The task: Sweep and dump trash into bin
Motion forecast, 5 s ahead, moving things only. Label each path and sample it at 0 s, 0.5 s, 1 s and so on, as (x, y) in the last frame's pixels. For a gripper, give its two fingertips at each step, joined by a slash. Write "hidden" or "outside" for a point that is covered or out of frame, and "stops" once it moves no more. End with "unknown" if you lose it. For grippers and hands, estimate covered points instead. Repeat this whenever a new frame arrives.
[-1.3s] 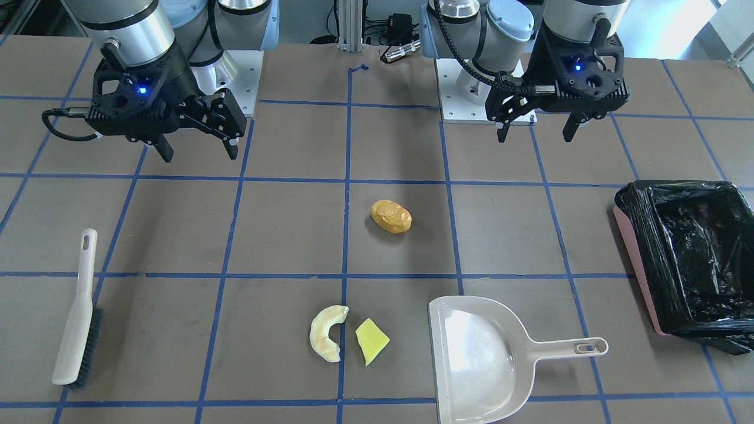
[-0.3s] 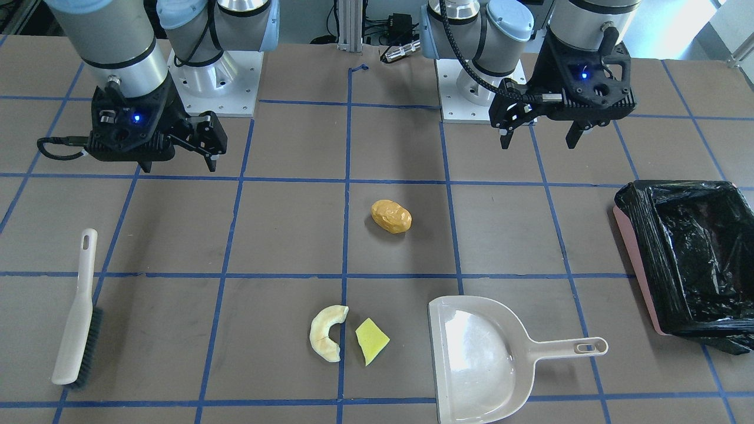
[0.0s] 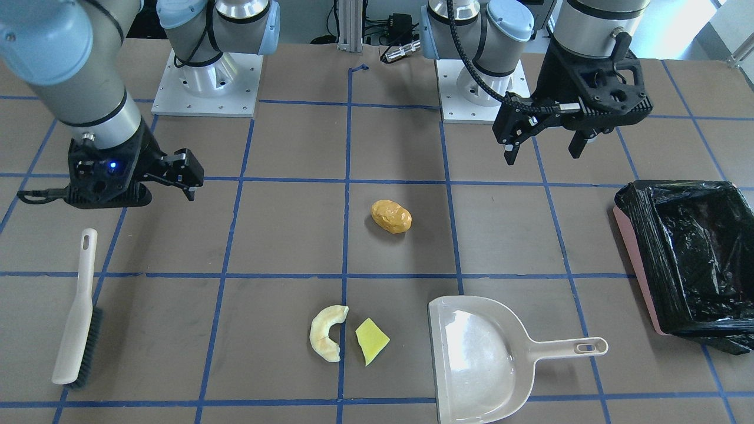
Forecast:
white hand brush: (78, 313) (78, 313) (78, 313) (78, 313) (78, 313) (71, 313) (92, 311) (166, 306) (239, 302) (274, 304) (302, 308)
white dustpan: (492, 356) (492, 356) (492, 356) (492, 356) (492, 356) (492, 356) (492, 356) (492, 356) (492, 356) (485, 354) (475, 351)
robot's left gripper: (569, 156)/(510, 163) (569, 154)/(542, 190) (569, 193)/(569, 239) (573, 268)/(584, 319) (576, 305)/(591, 356) (571, 319)/(585, 369) (568, 321)/(582, 370) (564, 319)/(577, 366) (562, 323)/(571, 358) (566, 335)/(570, 353) (546, 338)/(549, 356)
robot's right gripper: (189, 196)/(131, 199) (115, 243)/(58, 250) (102, 260)/(49, 268) (115, 251)/(67, 256) (107, 251)/(77, 254) (96, 252)/(82, 253) (106, 242)/(91, 241) (202, 238)/(188, 235) (279, 236)/(267, 231) (309, 238)/(297, 233) (330, 242)/(318, 238)

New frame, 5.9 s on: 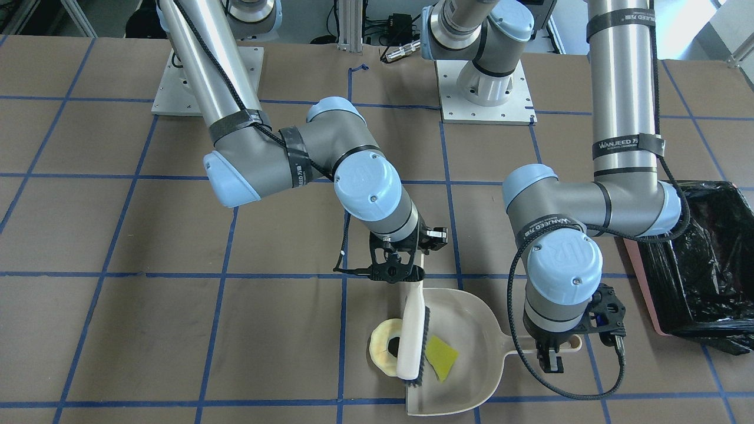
white hand brush: (413, 320) (387, 322) (373, 324) (379, 325) (380, 308) (354, 283) (348, 217) (352, 175) (364, 156) (388, 166) (412, 181)
white dustpan: (468, 351) (468, 352) (467, 353) (466, 353) (465, 353) (464, 353) (475, 327) (477, 286) (470, 236) (465, 227) (461, 225)
orange-brown potato: hidden (391, 216) (391, 216) (391, 216) hidden (391, 216) (391, 216) (391, 216) (391, 216) (408, 232) (427, 249)
pale curved peel: (385, 347) (387, 347) (391, 347) (404, 349) (424, 354) (429, 356) (441, 330) (445, 290) (441, 240) (442, 232) (446, 231)
yellow sponge piece: (441, 357) (441, 358) (441, 359) (443, 362) (448, 368) (451, 371) (462, 344) (465, 304) (459, 253) (462, 243) (466, 237)
robot's left gripper: (541, 338)/(544, 356) (541, 339)/(544, 357) (541, 340)/(544, 357) (540, 341)/(543, 359) (539, 341)/(542, 359) (538, 341)/(541, 359) (547, 328)/(549, 346) (551, 283)/(552, 299) (538, 230)/(539, 244) (527, 212)/(528, 226) (525, 216)/(527, 230)
robot's right gripper: (422, 250)/(409, 250) (420, 249)/(407, 249) (376, 256)/(363, 254) (400, 259)/(388, 257) (440, 253)/(428, 250) (391, 224)/(379, 219) (378, 167)/(369, 159) (408, 128)/(400, 121) (414, 119)/(407, 111) (419, 120)/(410, 115) (417, 132)/(406, 132)

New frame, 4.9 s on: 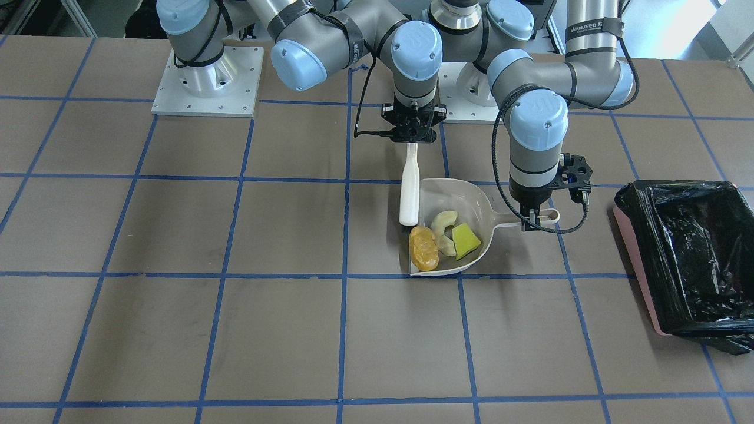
white hand brush: (410, 178) (423, 195) (370, 219) (308, 246) (227, 279) (125, 318) (83, 328) (73, 324) (82, 314) stops
white dustpan: (461, 225) (461, 225) (469, 230) (479, 235) (518, 236) (608, 229) (688, 225) (734, 238) (743, 260) (746, 272) (748, 285)
orange-brown potato: (424, 247) (443, 256) (453, 263) (462, 270) (501, 273) (596, 267) (685, 261) (739, 272) (741, 290) (715, 295) (689, 301)
pale curved peel: (444, 232) (455, 228) (462, 231) (469, 235) (504, 234) (590, 225) (673, 221) (727, 232) (734, 247) (707, 249) (680, 252)
yellow sponge piece: (465, 240) (467, 221) (477, 222) (487, 226) (524, 225) (612, 217) (695, 214) hidden hidden hidden (747, 254)
robot's left gripper: (525, 216)/(526, 229) (525, 217)/(527, 230) (530, 221)/(532, 235) (538, 225)/(539, 239) (591, 223)/(595, 240) (699, 211)/(707, 228) outside outside outside outside outside
robot's right gripper: (418, 129)/(407, 128) (410, 143)/(399, 146) (400, 145)/(390, 146) (368, 166)/(357, 163) (264, 220)/(252, 215) (152, 253)/(137, 251) (92, 266)/(77, 266) (93, 266)/(78, 265) (103, 265)/(63, 264) (83, 250)/(25, 247) (58, 185)/outside

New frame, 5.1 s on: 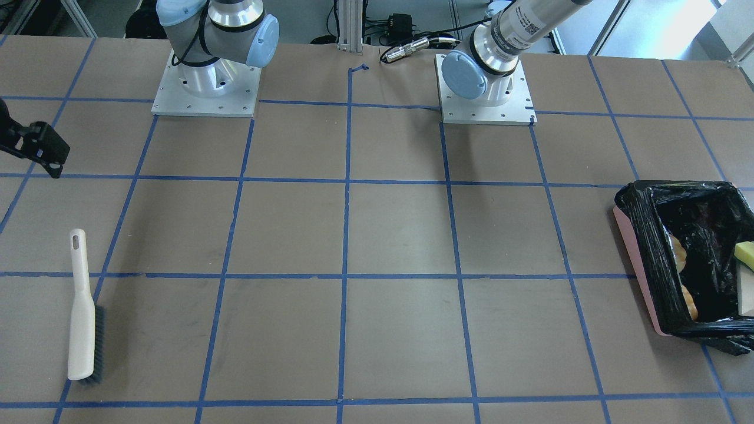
white dustpan: (748, 286) (749, 294) (745, 301) (730, 307) (669, 320) (562, 323) (530, 319) (509, 319) (503, 331) (498, 341) (497, 345)
yellow sponge piece: (747, 254) (731, 285) (720, 306) hidden (720, 306) stops
robot's left gripper: outside outside outside outside outside (657, 310)/(665, 329) (596, 301)/(600, 318) (589, 320)/(592, 338) (580, 335)/(582, 352) (574, 340)/(576, 358) (569, 341)/(573, 358)
robot's right gripper: (56, 176)/outside (98, 121)/(26, 108) (140, 136)/(74, 123) (140, 156)/(73, 143) (144, 159)/(78, 146) stops

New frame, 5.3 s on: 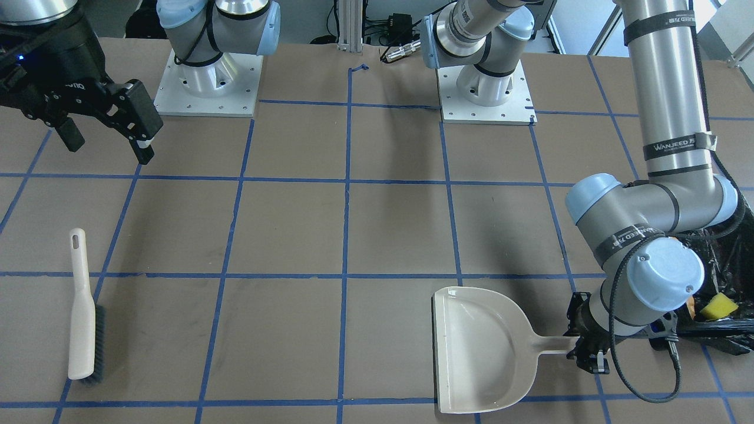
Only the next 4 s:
robot's left gripper: (568, 339)/(572, 356) (564, 331)/(568, 351) (556, 320)/(559, 343) (576, 313)/(570, 336) (587, 279)/(559, 293) (583, 225)/(529, 235) (569, 208)/(514, 217) (574, 182)/(517, 190) (556, 158)/(500, 161)

